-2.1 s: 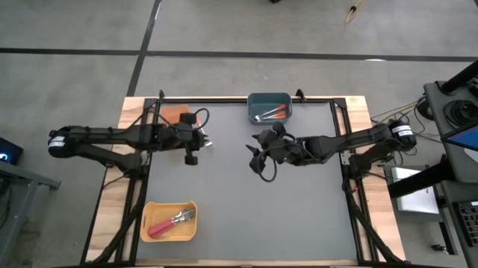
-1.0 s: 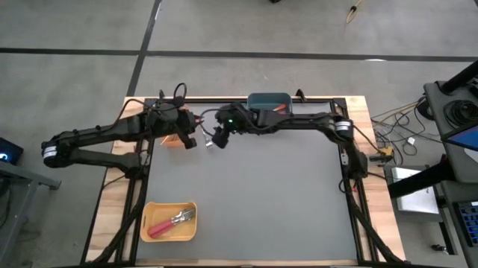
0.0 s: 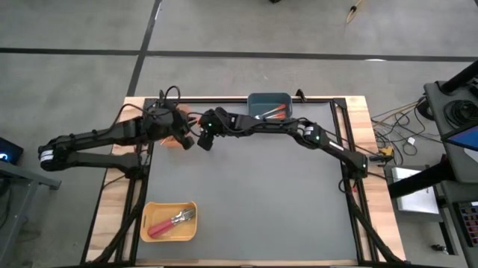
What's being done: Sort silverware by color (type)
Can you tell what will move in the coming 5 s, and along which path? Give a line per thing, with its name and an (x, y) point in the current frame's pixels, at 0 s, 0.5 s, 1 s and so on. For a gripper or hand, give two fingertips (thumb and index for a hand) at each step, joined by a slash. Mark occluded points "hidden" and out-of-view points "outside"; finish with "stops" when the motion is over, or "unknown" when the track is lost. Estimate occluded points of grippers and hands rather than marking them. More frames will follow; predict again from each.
orange-handled fork: (203, 132) (209, 133) (211, 134) (217, 137) (222, 140) stops
robot's left gripper: (196, 119)/(197, 121) (196, 119)/(197, 120) (196, 119)/(196, 121) (196, 121)/(197, 122) (205, 130)/(206, 131) (216, 131)/(217, 133) (225, 139)/(225, 141) (226, 135)/(225, 137) (223, 138)/(221, 142) (222, 141)/(221, 146) (223, 144)/(223, 144)
robot's right gripper: (201, 131)/(205, 124) (204, 138)/(208, 131) (216, 142)/(219, 135) (238, 157)/(238, 149) (245, 166)/(245, 158) (247, 156)/(248, 147) (260, 150)/(261, 141) (267, 148)/(268, 138) stops

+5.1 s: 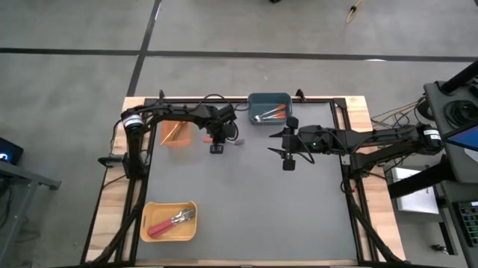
orange-handled fork: (223, 141) (233, 139) (243, 130) (253, 116) (263, 103) (268, 98) (261, 102) (250, 108) (247, 115) (249, 119) (251, 120)
robot's left gripper: (223, 144)/(223, 144) (234, 140)/(234, 140) (244, 130)/(244, 130) (260, 113)/(260, 113) (267, 102)/(267, 102) (270, 98)/(270, 98) (264, 101)/(264, 101) (250, 108)/(250, 108) (249, 113)/(249, 113) (252, 117)/(252, 117) (255, 118)/(255, 118)
robot's right gripper: (268, 148)/(268, 138) (268, 147)/(269, 137) (277, 146)/(279, 136) (279, 146)/(280, 136) (282, 136)/(286, 127) (281, 129)/(286, 120) (286, 117)/(293, 111) (278, 118)/(286, 113) (270, 112)/(276, 109) (265, 110)/(271, 108) (260, 108)/(266, 106)

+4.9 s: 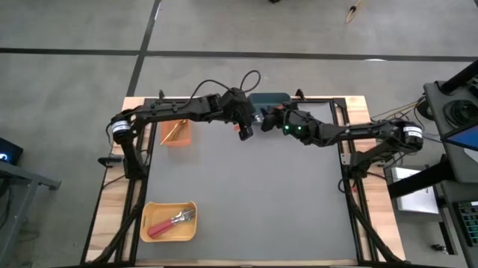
orange-handled fork: (250, 120) (256, 123) (261, 126) (268, 133) (270, 136) (266, 139) (261, 142) (261, 143) (261, 147) (260, 152) (258, 149)
robot's left gripper: (254, 119)/(254, 119) (256, 118)/(256, 118) (257, 122)/(257, 124) (258, 136)/(257, 140) (256, 137)/(255, 142) (256, 133)/(255, 138) (257, 132)/(255, 142) (259, 135)/(257, 145) (261, 137)/(260, 144) (261, 138)/(261, 138) (261, 137)/(261, 137)
robot's right gripper: (261, 108)/(267, 106) (262, 107)/(262, 107) (265, 114)/(265, 114) (265, 131)/(265, 131) (265, 136)/(265, 136) (257, 141)/(257, 141) (253, 139)/(253, 139) (253, 139)/(253, 139) (253, 139)/(253, 139) (253, 139)/(253, 139) (253, 138)/(255, 134)

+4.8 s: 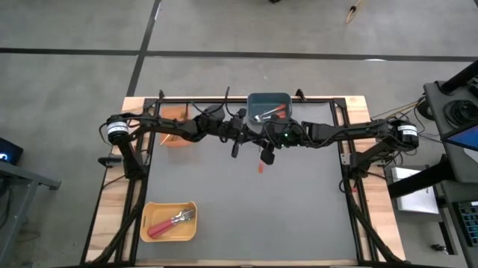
orange-handled fork: (260, 154) (255, 140) (252, 135) (251, 135) (250, 136) (250, 138) (250, 141) (251, 147) stops
robot's left gripper: (261, 138)/(261, 138) (256, 129)/(256, 129) (248, 114)/(248, 114) (248, 114)/(248, 114) (248, 117)/(248, 117) (249, 120)/(249, 120) (248, 121)/(248, 121) (248, 121)/(248, 121) (237, 123)/(237, 123) (216, 121)/(216, 121) (200, 120)/(200, 120)
robot's right gripper: (253, 141)/(253, 138) (258, 133)/(261, 127) (255, 129)/(260, 125) (249, 130)/(253, 126) (247, 132)/(252, 128) (247, 133)/(249, 130) (249, 132)/(251, 129) (249, 138)/(253, 133) (250, 142)/(253, 138) (247, 144)/(251, 140) (248, 147)/(253, 142)

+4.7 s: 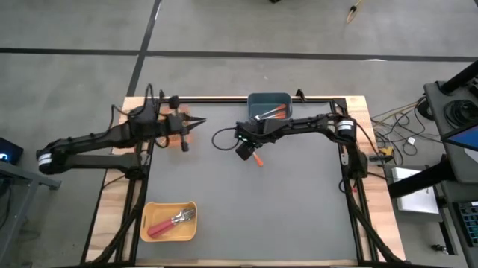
orange-handled fork: (251, 149) (251, 149) (252, 149) (255, 150) (270, 127) (271, 114) stops
hand on the right: outside outside outside outside outside (308, 266)/(300, 255) (309, 260)/(301, 248) (311, 258)/(304, 244) (311, 258)/(303, 244) (309, 256)/(301, 243) (308, 255)/(300, 241)
robot's right gripper: (247, 146)/(252, 141) (248, 147)/(252, 143) (249, 148)/(249, 147) (250, 149)/(250, 149) (263, 126)/(263, 125) (266, 109)/(266, 109) stops

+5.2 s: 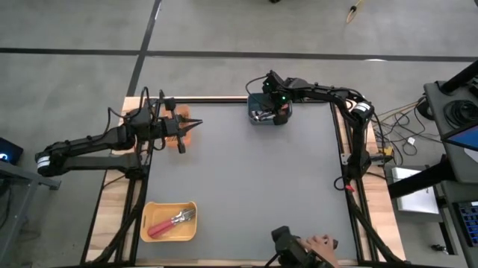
robot's left gripper: (203, 121)/(203, 121) (203, 121)/(203, 121) (200, 109)/(200, 109) (185, 124)/(185, 124) (173, 130)/(173, 130) (171, 131)/(173, 133) stops
robot's right gripper: (266, 111)/(266, 110) (266, 111)/(265, 107) (266, 108)/(267, 106) (266, 129)/(267, 129) stops

